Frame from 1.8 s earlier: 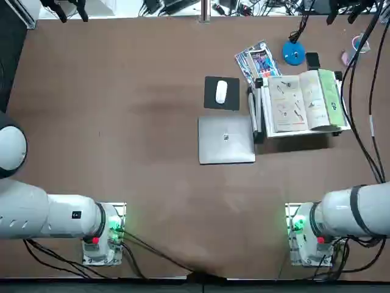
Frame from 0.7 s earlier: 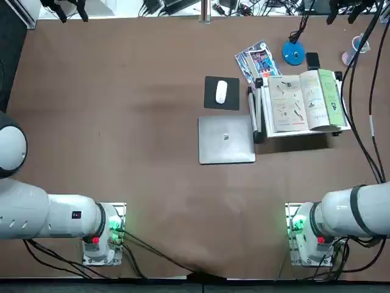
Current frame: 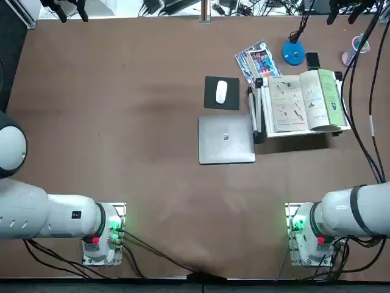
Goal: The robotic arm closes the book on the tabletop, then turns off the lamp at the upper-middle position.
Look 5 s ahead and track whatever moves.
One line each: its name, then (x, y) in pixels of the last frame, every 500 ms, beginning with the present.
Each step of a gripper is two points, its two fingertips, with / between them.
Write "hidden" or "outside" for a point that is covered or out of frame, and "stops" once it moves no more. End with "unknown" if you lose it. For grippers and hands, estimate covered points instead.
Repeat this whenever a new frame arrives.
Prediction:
right gripper: (329, 24)/(350, 23) (333, 29)/(355, 29) (346, 35)/(366, 37) (357, 48)/(372, 56) (356, 60)/(366, 70) (347, 73)/(353, 84) (344, 77)/(349, 88) (340, 82)/(344, 93) (337, 87)/(340, 98) (336, 86)/(339, 97) (334, 86)/(338, 96)

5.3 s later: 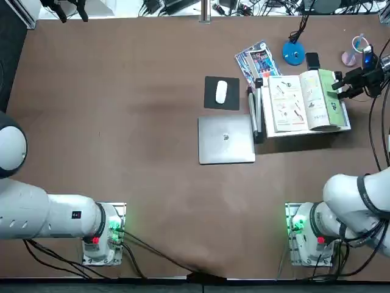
green illustrated book: (306, 101) (307, 101) (307, 100) (307, 99) (306, 97) (302, 96) (297, 97) (291, 100) stops
right gripper: (333, 87)/(338, 97) (331, 88)/(339, 97) (332, 87)/(341, 96) (333, 83)/(342, 91) (328, 75)/(339, 83) (316, 68)/(328, 76) (303, 63)/(315, 73) (287, 65)/(297, 76) (274, 74)/(284, 84) (267, 80)/(279, 89) (272, 81)/(287, 87)

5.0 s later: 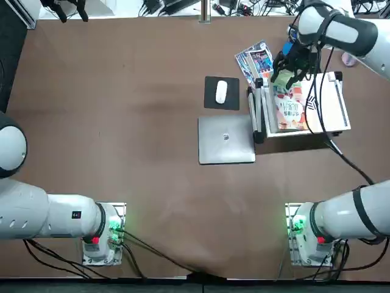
right gripper: (272, 81)/(287, 87) (277, 92)/(284, 96) (278, 93)/(281, 95) (283, 78)/(287, 80) (290, 64)/(294, 66) (293, 55)/(297, 56) (293, 50)/(297, 51) (293, 47)/(297, 47) (292, 48)/(296, 49) stops

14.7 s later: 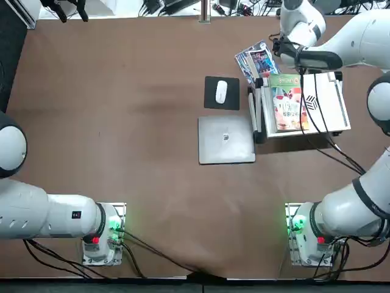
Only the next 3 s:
right gripper: (288, 53)/(294, 53) (286, 51)/(300, 52) (293, 47)/(312, 48) (316, 38)/(338, 38) (337, 29)/(361, 30) (342, 27)/(366, 28) (339, 26)/(363, 27)

